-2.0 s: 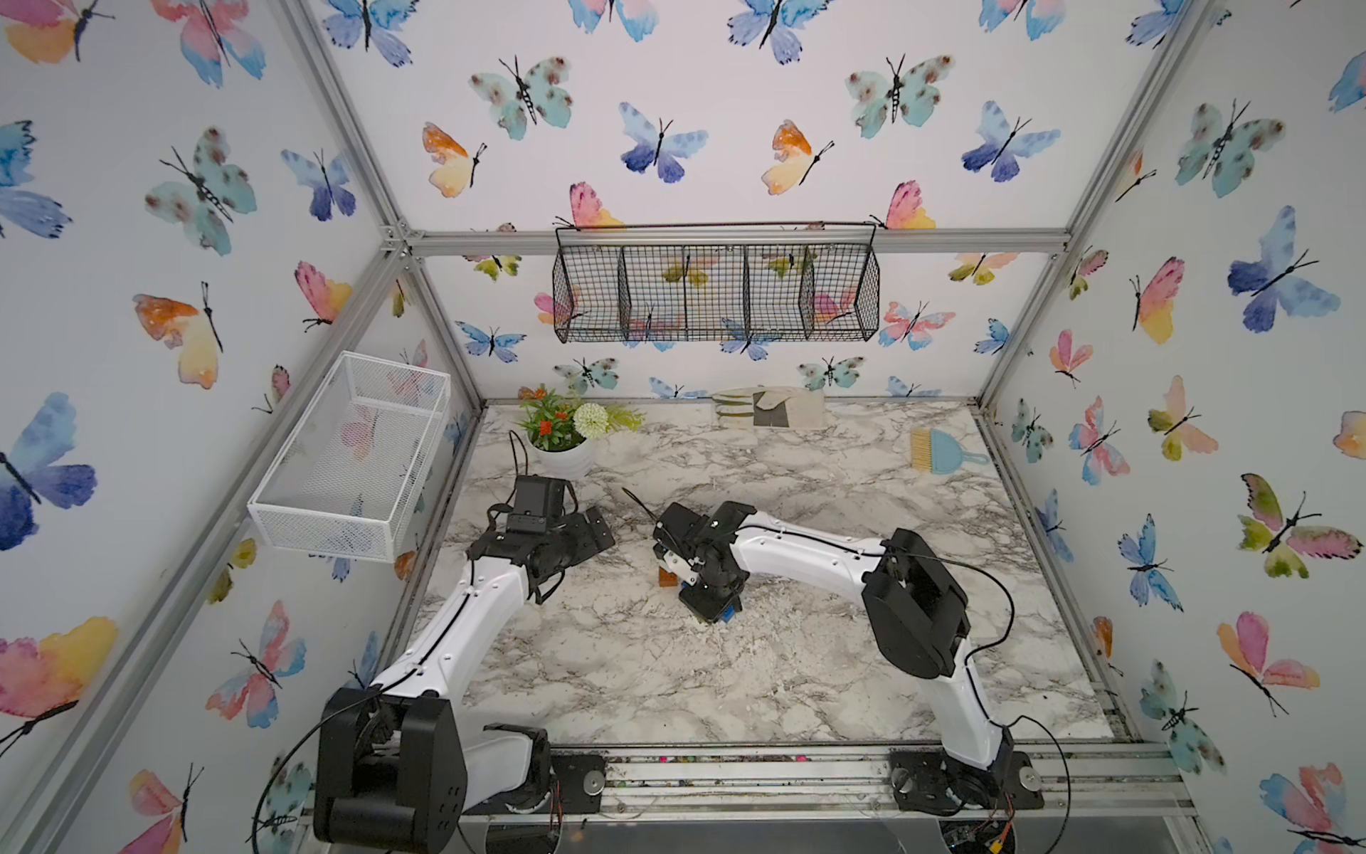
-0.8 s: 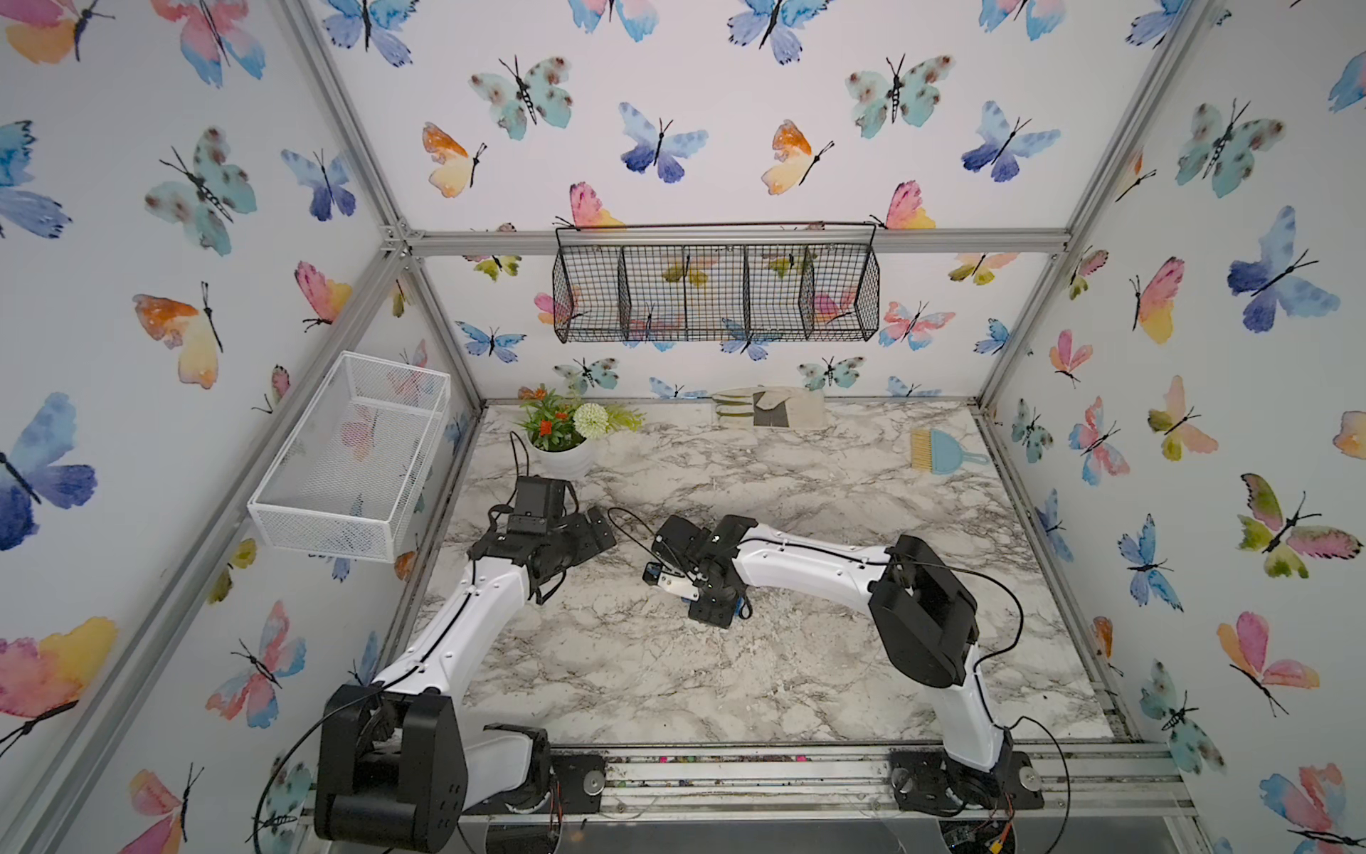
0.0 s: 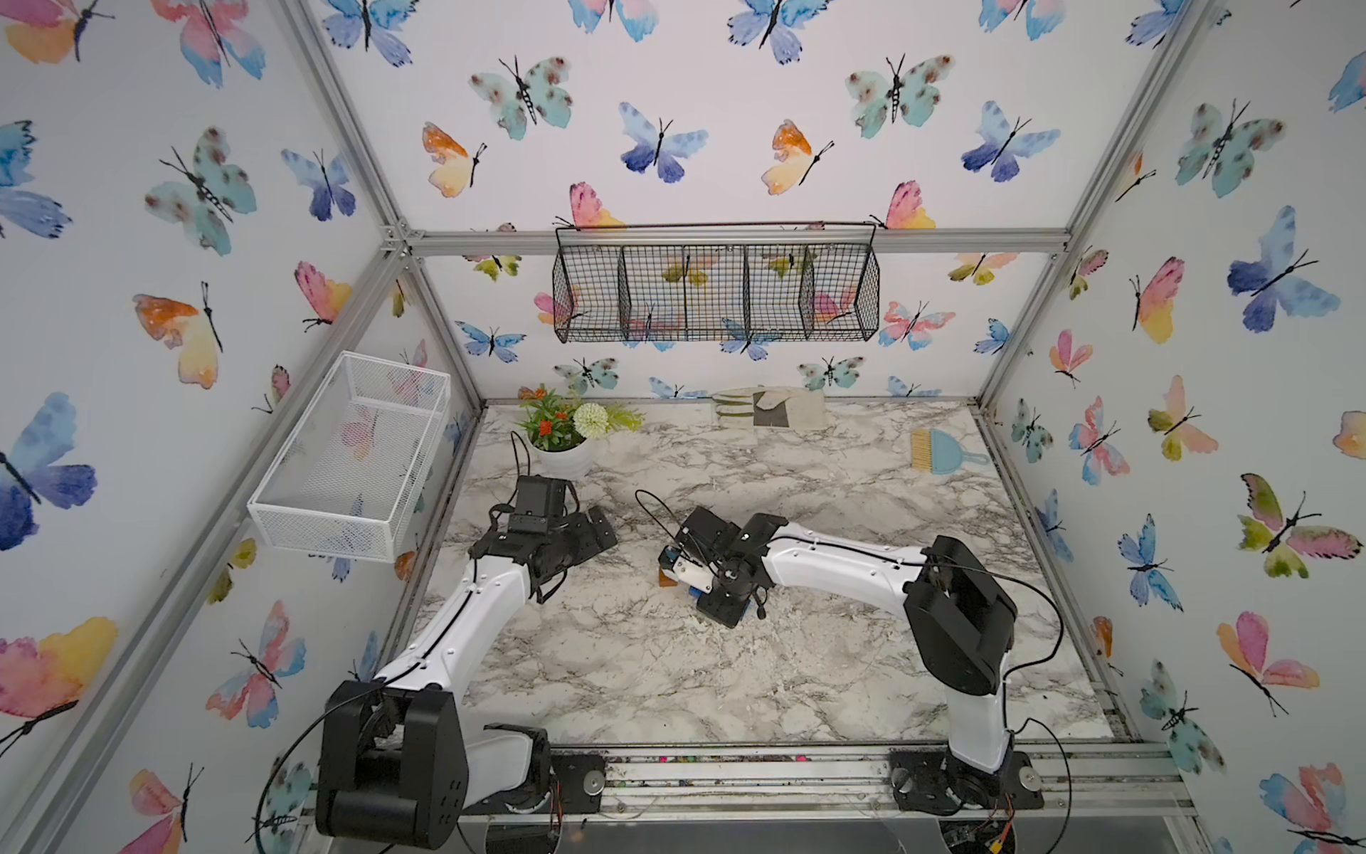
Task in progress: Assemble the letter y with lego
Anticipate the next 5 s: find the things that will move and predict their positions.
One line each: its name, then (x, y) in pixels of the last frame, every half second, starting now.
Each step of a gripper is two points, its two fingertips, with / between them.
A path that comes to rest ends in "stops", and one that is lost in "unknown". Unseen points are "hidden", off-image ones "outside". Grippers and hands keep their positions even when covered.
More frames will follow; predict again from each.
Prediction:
blue and pink lego assembly: (715, 602) (713, 604) (715, 604) (729, 613) (741, 620) (744, 622) (756, 638) (764, 647) stops
right gripper: (702, 613)/(715, 596) (701, 614)/(713, 597) (698, 613)/(711, 596) (696, 612)/(708, 594) (695, 611)/(708, 594) (703, 613)/(719, 596) (720, 615)/(739, 601) (737, 624)/(758, 611) (747, 636)/(768, 623) stops

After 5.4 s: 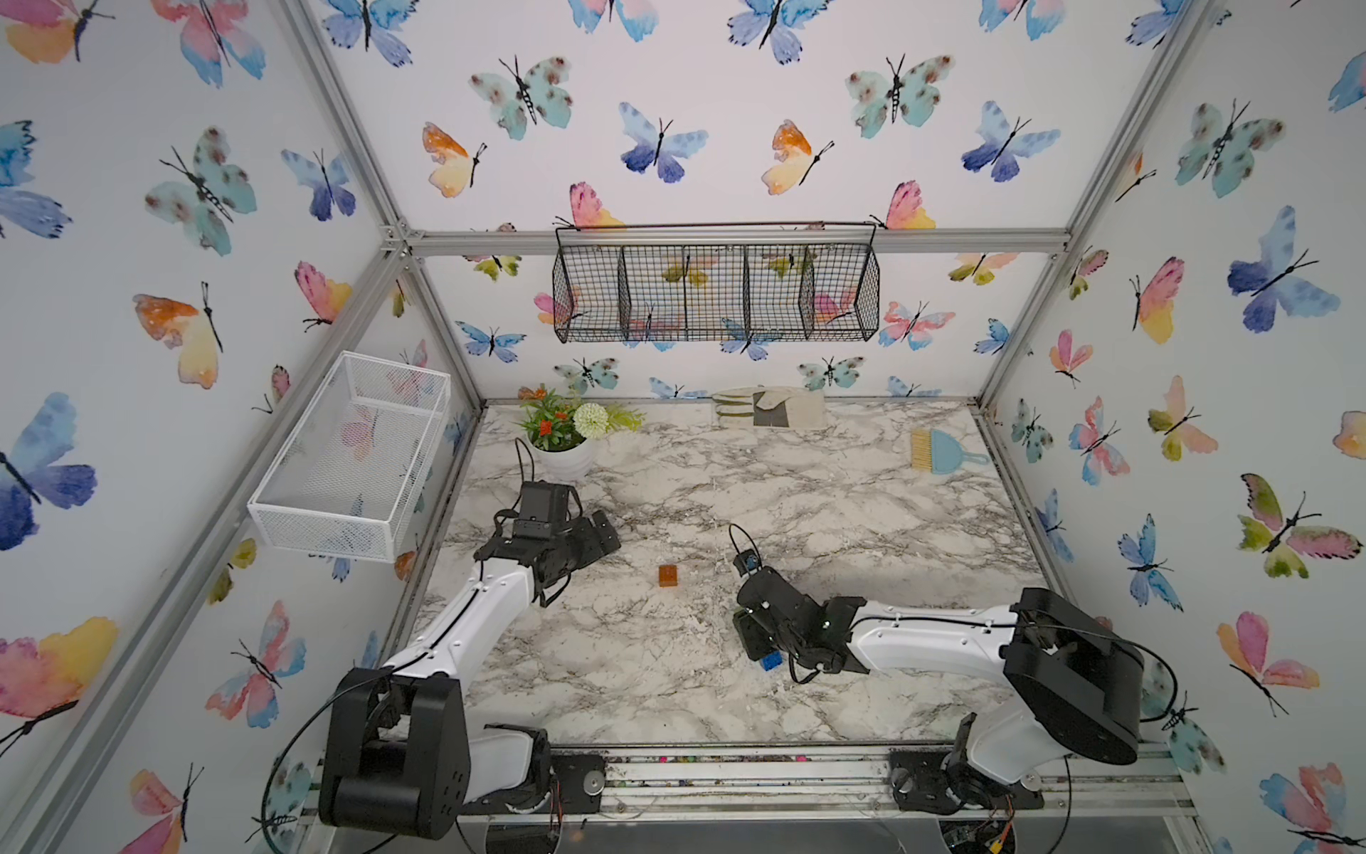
blue and pink lego assembly: (764, 645) (763, 646) (761, 647) (756, 645) (765, 608) (785, 558) (789, 563) (788, 570) (772, 591) (754, 617) (753, 627)
lime green lego brick: (747, 615) hidden hidden hidden (747, 577) (767, 526) (769, 531) (765, 541) (744, 570) (724, 600) hidden
orange lego brick: (668, 574) (668, 574) (668, 574) (668, 574) (668, 574) (668, 574) hidden hidden hidden (698, 640) (698, 640)
left gripper: (608, 521)/(621, 547) (608, 521)/(621, 547) (608, 521)/(621, 547) (610, 521)/(623, 547) (642, 533)/(649, 559) (684, 555)/(683, 581) (697, 581)/(694, 604) (721, 620)/(717, 641) (683, 600)/(687, 623) (613, 552)/(626, 578) (605, 557)/(617, 582)
right gripper: (741, 634)/(762, 621) (736, 637)/(758, 624) (736, 638)/(758, 626) (736, 637)/(757, 624) (746, 600)/(768, 587) (766, 550)/(788, 538) (769, 555)/(791, 542) (765, 562)/(786, 549) (746, 588)/(761, 571) (724, 623)/(733, 603) (719, 639)/(725, 618)

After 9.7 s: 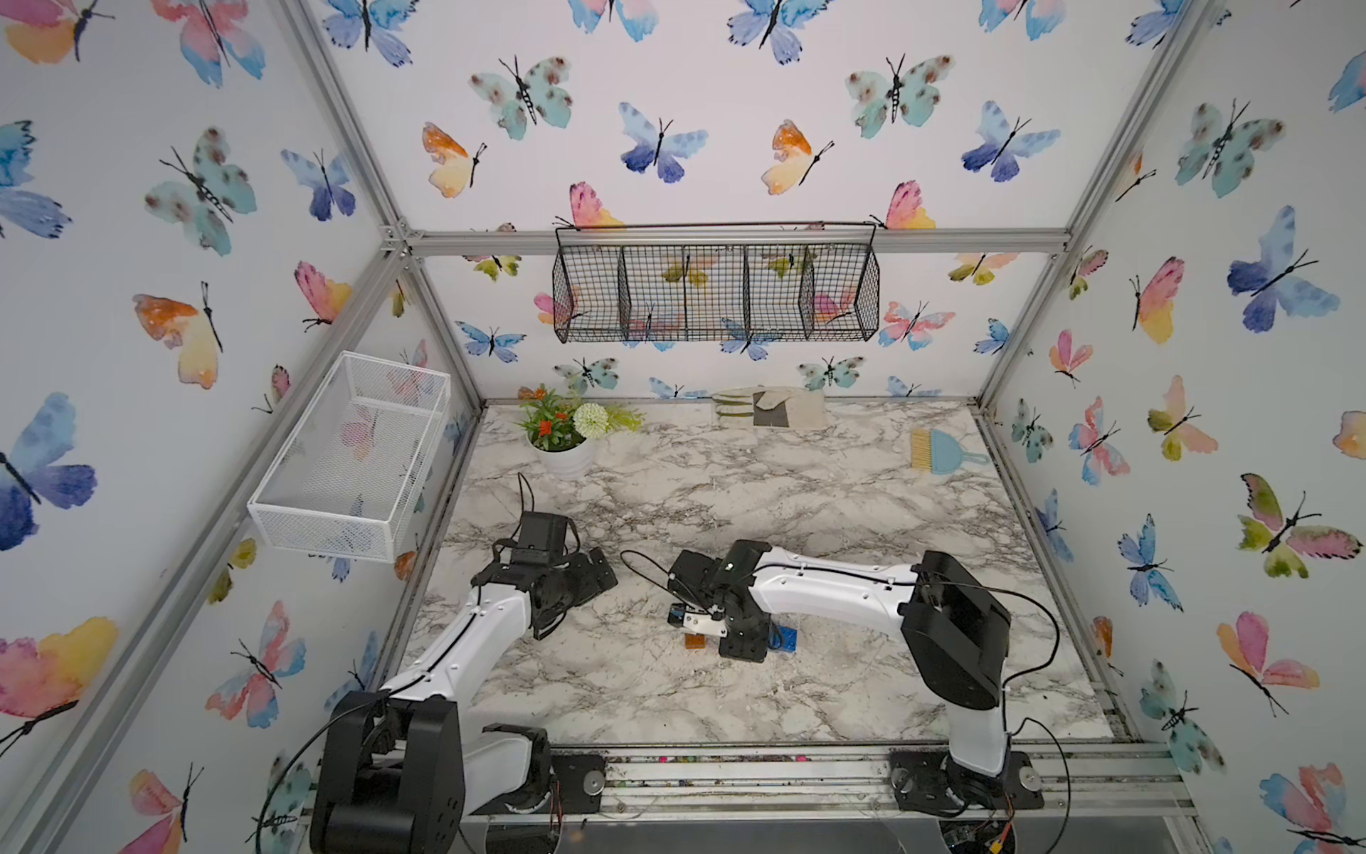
blue and pink lego assembly: (768, 638) (767, 640) (768, 639) (795, 644) (800, 645) (800, 647) (800, 662) stops
left gripper: (604, 557)/(617, 583) (606, 557)/(618, 583) (608, 556)/(620, 581) (608, 555)/(621, 581) (614, 555)/(627, 581) (617, 555)/(629, 581) (617, 553)/(630, 579) (627, 558)/(639, 585) (746, 636)/(735, 668) (761, 667)/(742, 697) (777, 697)/(751, 725)
right gripper: (726, 653)/(730, 630) (722, 655)/(727, 630) (720, 655)/(726, 628) (721, 654)/(729, 622) (758, 627)/(778, 605) (771, 640)/(795, 617) (771, 662)/(792, 638) (781, 632)/(802, 607) (839, 598)/(826, 562) stops

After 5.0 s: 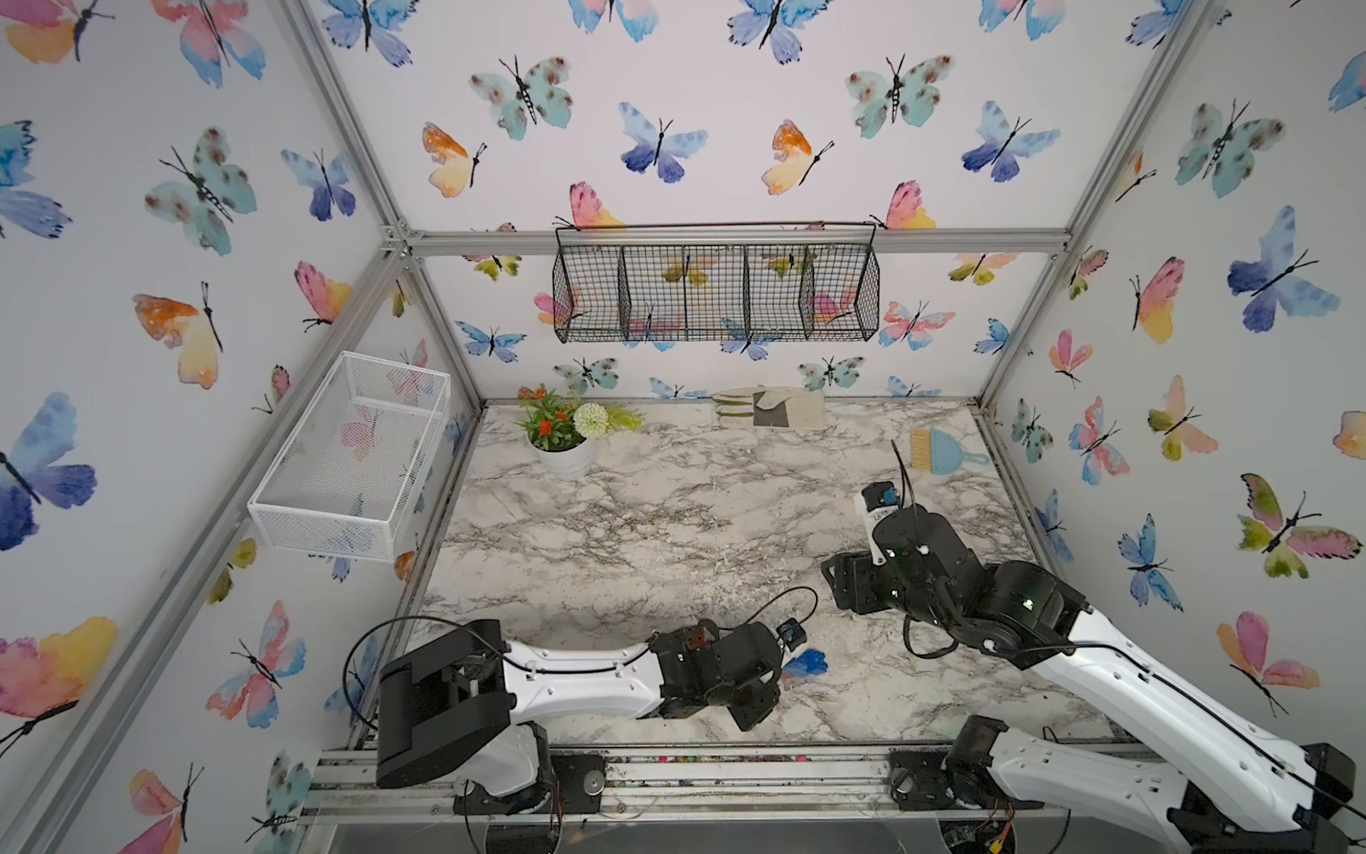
left gripper: (775, 696)/(749, 724) (797, 702)/(772, 730) (785, 671)/(766, 696) (762, 644)/(747, 668) (736, 585)/(727, 612) (701, 572)/(696, 597) stops
right gripper: (834, 604)/(824, 566) (834, 604)/(824, 566) (832, 610)/(820, 573) (815, 639)/(805, 608) (804, 657)/(792, 623) (797, 673)/(783, 639) stops

